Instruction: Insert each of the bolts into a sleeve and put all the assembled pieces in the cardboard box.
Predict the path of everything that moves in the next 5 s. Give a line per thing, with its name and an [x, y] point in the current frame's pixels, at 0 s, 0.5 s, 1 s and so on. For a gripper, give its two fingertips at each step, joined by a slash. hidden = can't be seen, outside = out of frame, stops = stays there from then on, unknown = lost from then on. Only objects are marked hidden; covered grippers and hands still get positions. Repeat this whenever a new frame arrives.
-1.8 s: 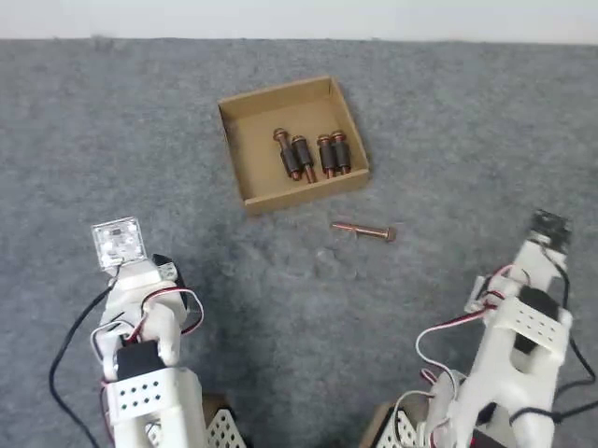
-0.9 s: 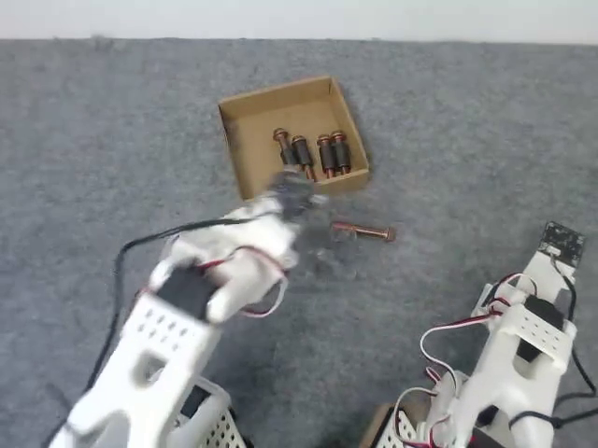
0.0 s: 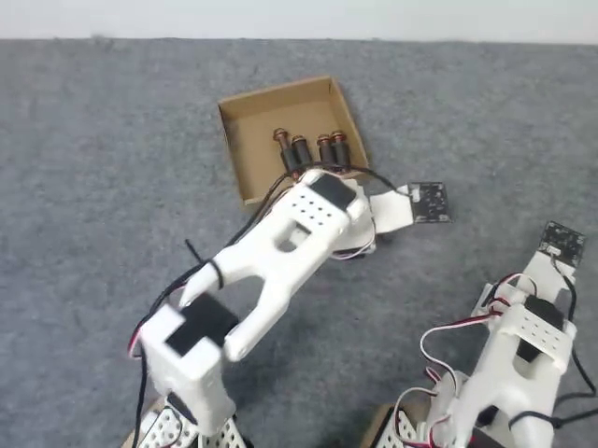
copper bolt: hidden hidden hidden hidden [351, 225] [341, 213] hidden hidden [171, 212] stops
black sleeve: hidden hidden hidden hidden hidden hidden hidden hidden [377, 248] [337, 221] [295, 193]
left gripper: [363, 219]/[365, 243] [371, 223]/[373, 241] [377, 226]/[377, 238] [373, 223]/[377, 231] [362, 213]/[370, 219] [346, 197]/[354, 202] [300, 186]/[309, 190] [235, 182]/[245, 184] [182, 193]/[193, 192] [164, 202]/[175, 199] [164, 202]/[175, 199]
right gripper: [501, 300]/[514, 306] [496, 298]/[510, 304] [492, 297]/[506, 303] [490, 296]/[504, 301] [490, 296]/[504, 301] [488, 295]/[503, 301] [484, 290]/[498, 295] [477, 283]/[492, 287] [412, 265]/[427, 264] [330, 230]/[345, 223] [288, 203]/[304, 194]

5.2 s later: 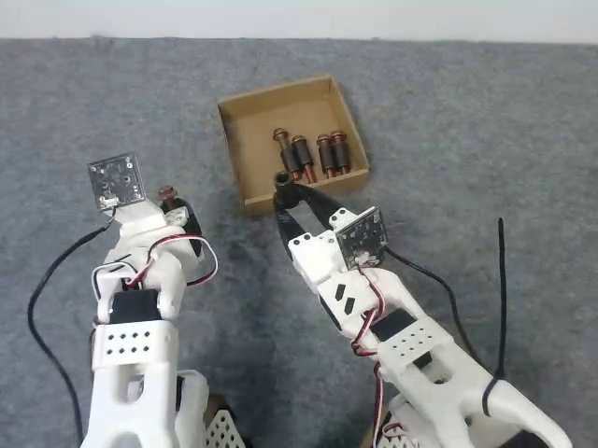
copper bolt: [172, 212] [176, 184] [179, 156] [205, 146] [263, 163] [280, 177] [282, 187] [283, 194] [286, 201] [291, 209] [295, 215]
black sleeve: [285, 187] [286, 200] [286, 213] [287, 221] hidden hidden hidden hidden hidden hidden [295, 220]
left gripper: [164, 202]/[176, 199] [168, 176]/[180, 173] [172, 150]/[184, 147] [198, 141]/[210, 139] [256, 156]/[270, 156] [273, 171]/[289, 172] [274, 179]/[290, 180] [275, 186]/[291, 187] [274, 191]/[295, 194] [273, 195]/[300, 201] [272, 199]/[305, 209]
right gripper: [278, 196]/[294, 187] [278, 209]/[295, 199] [278, 221]/[297, 210] [278, 229]/[297, 217] [278, 229]/[297, 217] [284, 225]/[302, 215] stops

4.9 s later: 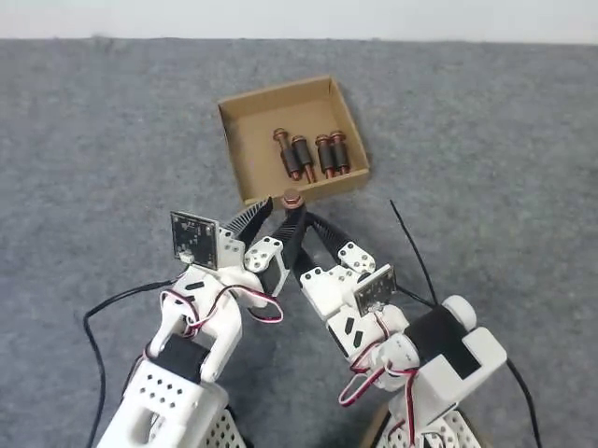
copper bolt: [294, 215] [296, 218] [298, 221] [298, 222] [302, 222] [304, 200] [300, 143] [292, 147] [285, 151] [274, 163] [264, 167]
black sleeve: [295, 219] [296, 221] [297, 222] [297, 222] [301, 221] [304, 199] [300, 143] [291, 144] [282, 145] [271, 157] [259, 160]
left gripper: [271, 198]/[304, 207] [277, 206]/[308, 215] [284, 214]/[313, 222] [272, 216]/[283, 220] [172, 216]/[178, 216] [151, 255]/[158, 253] [152, 265]/[158, 263] stops
right gripper: [287, 225]/[305, 216] [287, 225]/[305, 216] [288, 225]/[306, 216] [288, 225]/[306, 216] [292, 223]/[310, 214] [293, 203]/[313, 193] [290, 147]/[309, 140] [282, 148]/[300, 141] [274, 150]/[290, 143] [264, 161]/[286, 150] [293, 145]/[316, 137]

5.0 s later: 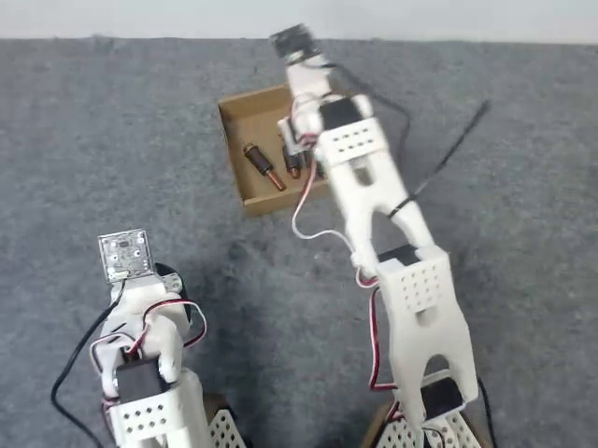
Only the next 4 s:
copper bolt: [264, 167] [269, 164] [279, 159] stops
black sleeve: [259, 160] [264, 158] [276, 151] stops
left gripper: [152, 265]/[158, 263] [152, 265]/[158, 263] [152, 265]/[158, 263] [152, 265]/[158, 263] [157, 283]/[163, 281] [159, 291]/[165, 289] stops
right gripper: [293, 145]/[316, 137] [374, 115]/[395, 113] [435, 136]/[456, 137] [445, 234]/[464, 238] [452, 264]/[472, 267] [450, 286]/[469, 289] [454, 293]/[470, 296] [437, 299]/[446, 300] [397, 313]/[404, 311]

